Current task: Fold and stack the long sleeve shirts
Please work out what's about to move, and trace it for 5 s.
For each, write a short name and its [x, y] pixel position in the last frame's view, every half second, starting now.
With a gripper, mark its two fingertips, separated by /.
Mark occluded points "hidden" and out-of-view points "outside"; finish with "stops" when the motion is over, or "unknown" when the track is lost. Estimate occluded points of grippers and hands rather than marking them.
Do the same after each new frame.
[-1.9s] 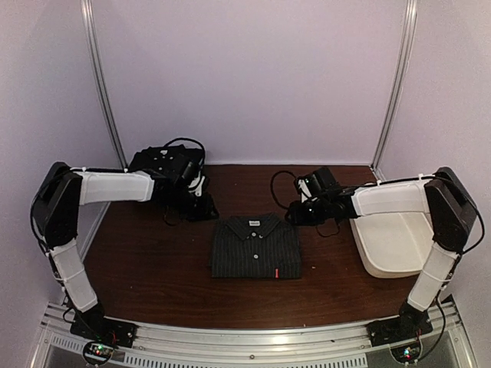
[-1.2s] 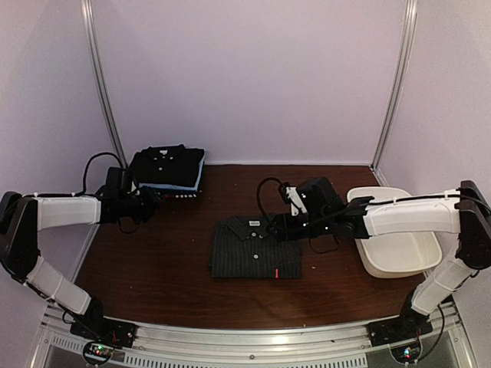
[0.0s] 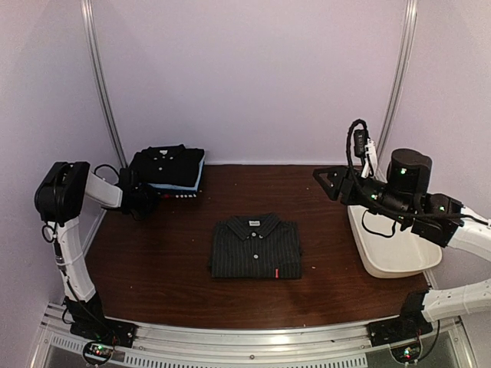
stack of folded black and blue shirts: [166, 171] [166, 171] [165, 175] [159, 192] [153, 216] [149, 228] stops
left gripper: [156, 199]/[156, 191] [158, 198]/[158, 192] [156, 203]/[156, 197] [149, 222]/[149, 216] [141, 250]/[140, 244] [138, 263]/[136, 257] [134, 261]/[131, 252] [126, 241]/[126, 233] [163, 226]/[166, 214] [211, 230]/[209, 214] [226, 242]/[226, 229]
right gripper: [331, 196]/[313, 173] [331, 202]/[314, 178] [329, 208]/[312, 185] [321, 216]/[304, 194] [308, 225]/[293, 206] [302, 229]/[287, 210] [298, 230]/[284, 213] [295, 234]/[282, 218] [294, 237]/[282, 223] [297, 241]/[287, 229] [298, 248]/[291, 237]

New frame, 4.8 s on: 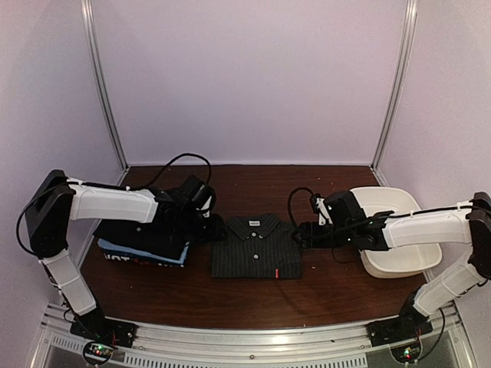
dark pinstriped folded shirt: [256, 247] [256, 247] [256, 247] [257, 248] [257, 246] [243, 223] [200, 198] [155, 202] [146, 214] [146, 218] [147, 219]
left gripper: [225, 239]/[225, 226] [227, 245]/[227, 234] [228, 249]/[227, 240] [227, 248]/[227, 242] [227, 243]/[227, 238] [214, 216]/[214, 211] [174, 189]/[174, 183] [130, 190]/[130, 185] [119, 205]/[119, 199] [122, 197]/[123, 188] [150, 181]/[149, 167]
right gripper: [299, 246]/[292, 235] [296, 251]/[289, 241] [293, 254]/[288, 244] [293, 253]/[289, 245] [293, 247]/[290, 241] [275, 218]/[271, 213] [232, 192]/[229, 187] [189, 199]/[185, 194] [178, 214]/[175, 209] [185, 215]/[179, 208] [209, 205]/[199, 194]

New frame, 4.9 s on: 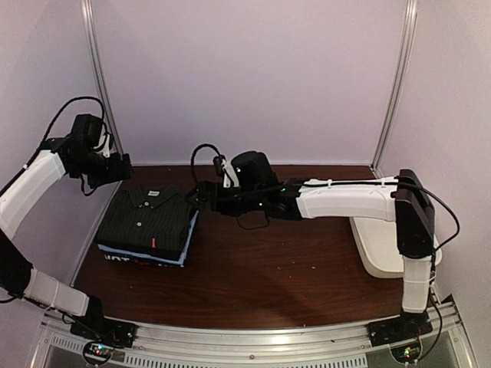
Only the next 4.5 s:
dark pinstriped folded shirt: [147, 219] [147, 219] [146, 219] [142, 219] [135, 219] [129, 219] stops
stack of folded black and blue shirts: [148, 229] [148, 229] [147, 229] [143, 229] [136, 229] [130, 229] stops
left gripper: [130, 176]/[130, 161] [200, 202]/[199, 188] [230, 233]/[232, 216] [224, 230]/[225, 214] [225, 220]/[227, 205] [227, 210]/[230, 195] [216, 202]/[223, 186] [204, 197]/[215, 181] stops
right gripper: [193, 207]/[185, 198] [247, 202]/[236, 187] [271, 205]/[262, 187] [276, 211]/[267, 193] [281, 211]/[271, 193] [285, 211]/[276, 193] [314, 203]/[304, 180] [333, 200]/[322, 173] stops

